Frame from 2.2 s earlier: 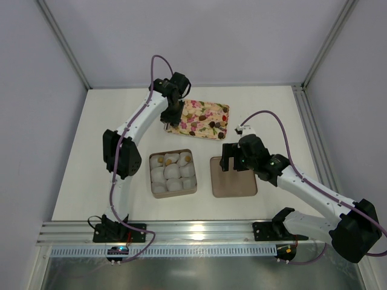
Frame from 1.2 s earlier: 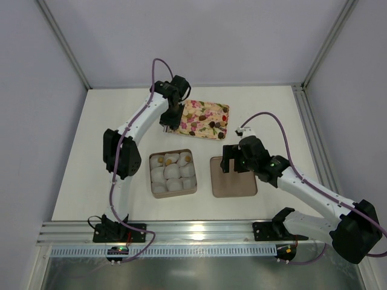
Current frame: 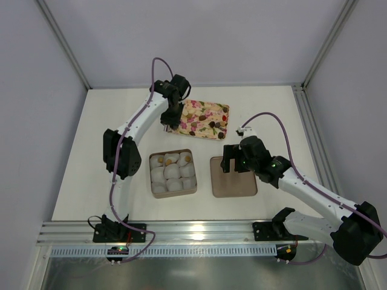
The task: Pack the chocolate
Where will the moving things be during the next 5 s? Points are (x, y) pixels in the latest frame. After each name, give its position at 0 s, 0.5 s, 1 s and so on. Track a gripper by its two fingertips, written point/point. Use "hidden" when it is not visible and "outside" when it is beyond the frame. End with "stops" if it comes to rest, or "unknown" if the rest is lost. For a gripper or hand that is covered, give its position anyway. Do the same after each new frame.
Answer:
metal tongs: (171, 119) (171, 118) (168, 117) (160, 130) (149, 158) (143, 177) (144, 180) (143, 180) (151, 162) (163, 129) (169, 116)
caramel square chocolate: hidden hidden hidden hidden (161, 149) (158, 166) (158, 170) (157, 173) stops
robot's left gripper: (169, 128)/(174, 129) (170, 127)/(174, 128) (167, 122)/(172, 123) (160, 134)/(164, 135) (147, 159)/(152, 159) (143, 179)/(148, 179) (142, 181)/(147, 181) (140, 181)/(147, 181) (142, 169)/(151, 170) (158, 130)/(167, 131) (163, 117)/(171, 119)

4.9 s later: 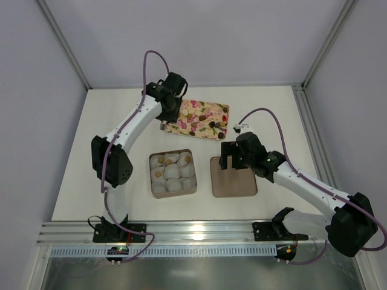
metal tongs: (169, 117) (170, 116) (170, 116) (170, 116) (168, 115) (165, 118) (167, 121) (170, 127) (170, 127) (169, 123) (168, 121)
robot's left gripper: (163, 120)/(171, 122) (164, 122)/(171, 123) (165, 122)/(171, 124) (167, 123)/(171, 124) (164, 119)/(169, 120) (163, 124)/(167, 124) (166, 127)/(171, 128) (168, 131)/(173, 132) (167, 130)/(173, 132) (166, 128)/(171, 129) (166, 127)/(170, 128)

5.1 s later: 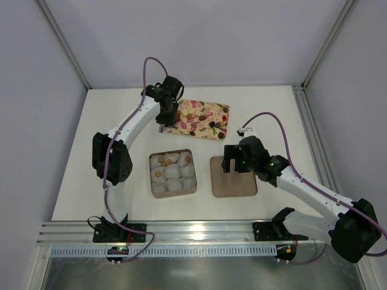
metal tongs: (168, 120) (168, 120) (173, 119) (176, 120) (178, 121) (178, 120) (177, 118) (170, 123) (158, 143) (155, 163) (157, 171)
brown square chocolate: (178, 120) (186, 125) (186, 125) (186, 125) hidden hidden hidden hidden (169, 139) (171, 154) (172, 165)
robot's left gripper: (166, 126)/(170, 127) (166, 125)/(170, 126) (171, 125)/(179, 126) (175, 125)/(183, 127) (176, 127)/(183, 129) (177, 127)/(182, 128) (176, 123)/(181, 124) (170, 126)/(175, 127) (156, 145)/(161, 146) (154, 169)/(159, 170) (155, 174)/(161, 176)

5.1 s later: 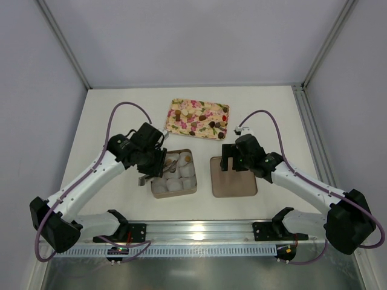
metal tongs: (158, 173) (158, 170) (167, 132) (173, 119) (174, 118) (175, 120) (174, 119) (171, 123) (166, 141) (168, 164) (172, 173)
brown ridged chocolate: (178, 119) (178, 119) (178, 119) hidden hidden hidden hidden hidden (180, 132) (185, 155) (188, 167)
robot's left gripper: (155, 174)/(162, 176) (155, 171)/(163, 173) (162, 130)/(171, 132) (168, 119)/(177, 121) (171, 124)/(178, 125) (173, 124)/(177, 124) (173, 123)/(177, 124) (170, 127)/(174, 127) (165, 142)/(169, 143) (166, 167)/(170, 169) (170, 175)/(175, 177)

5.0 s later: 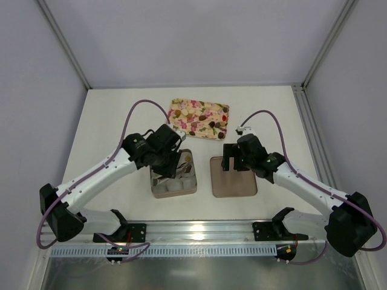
metal tongs: (172, 173) (173, 173) (174, 173) (175, 158) (180, 132) (192, 121) (196, 121) (196, 124) (195, 125) (195, 125) (194, 120)
robot's left gripper: (170, 175)/(174, 177) (171, 174)/(176, 176) (170, 174)/(177, 177) (169, 162)/(178, 165) (178, 128)/(186, 131) (189, 123)/(197, 127) (192, 121)/(200, 125) (192, 123)/(199, 126) (192, 125)/(198, 128) (193, 126)/(197, 128) (193, 121)/(196, 123)
robot's right gripper: (223, 164)/(243, 163) (222, 164)/(243, 162) (222, 164)/(242, 162) (222, 164)/(242, 162) (224, 163)/(245, 162) (228, 163)/(249, 162) stops

